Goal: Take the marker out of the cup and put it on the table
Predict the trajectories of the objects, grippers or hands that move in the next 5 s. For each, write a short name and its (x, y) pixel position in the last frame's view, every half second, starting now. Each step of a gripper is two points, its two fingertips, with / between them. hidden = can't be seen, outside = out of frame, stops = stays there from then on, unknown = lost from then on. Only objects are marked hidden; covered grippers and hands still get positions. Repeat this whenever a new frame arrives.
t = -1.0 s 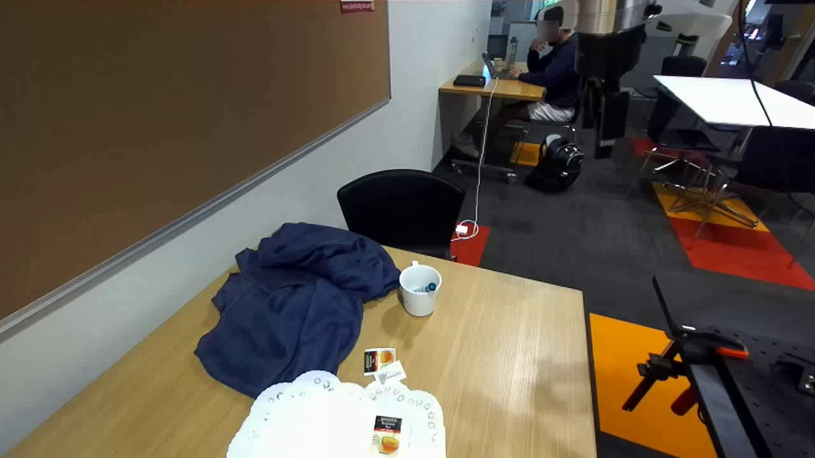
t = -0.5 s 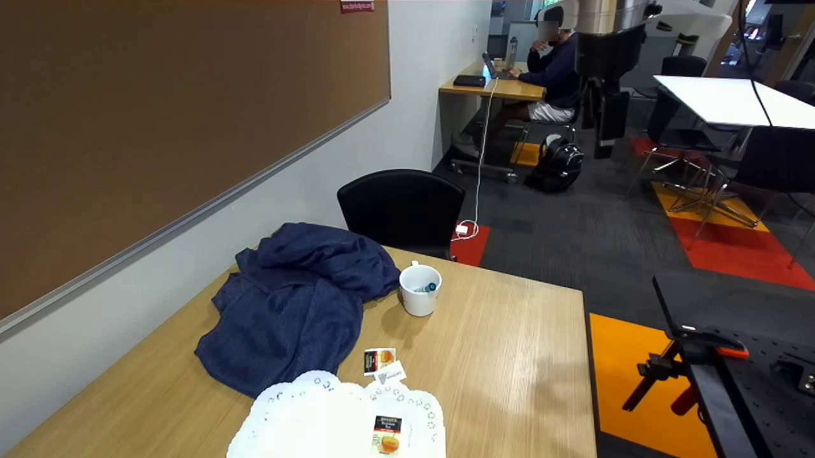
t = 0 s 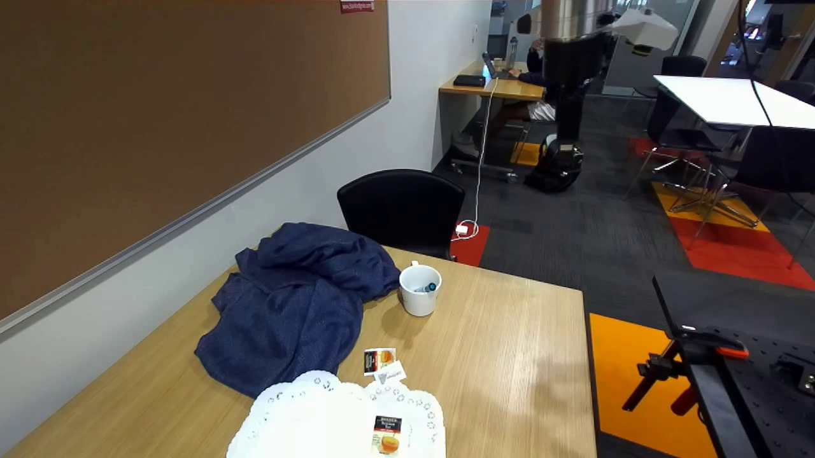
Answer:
gripper: (562, 140)/(562, 163) (513, 176)/(496, 194) (490, 214)/(466, 230) (474, 243)/(446, 260) (461, 257)/(431, 274) (454, 258)/(424, 273) (453, 257)/(423, 272) (445, 264)/(424, 273) (435, 278)/(423, 282) (431, 286)/(419, 291) (430, 286)/(423, 288)

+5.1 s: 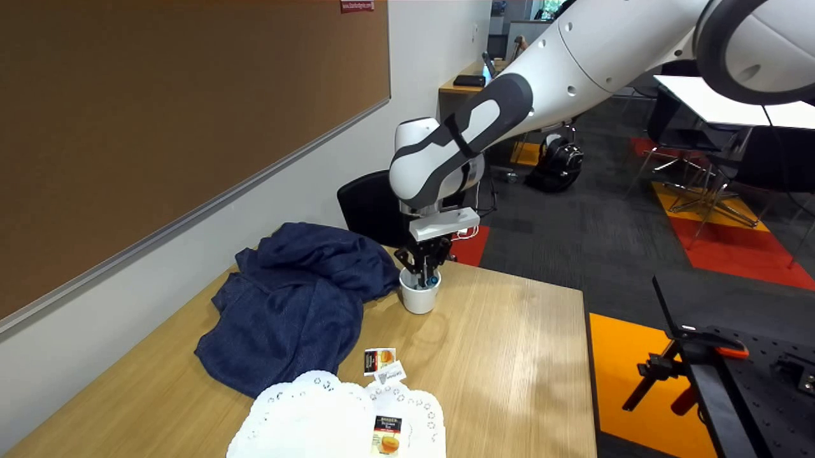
teal and white marker: (424, 285) (425, 266) (433, 252) (463, 258) (477, 264) (480, 274) (491, 298) (489, 314) (481, 342) (469, 346) (476, 346)
gripper: (430, 282)/(423, 285) (426, 261)/(419, 263) (438, 250)/(432, 253) (473, 259)/(467, 262) (483, 262)/(477, 265) (486, 269)/(478, 271) (498, 299)/(490, 300) (493, 317)/(485, 318) (493, 322)/(466, 326) (493, 304)/(453, 307) (506, 274)/(466, 278)

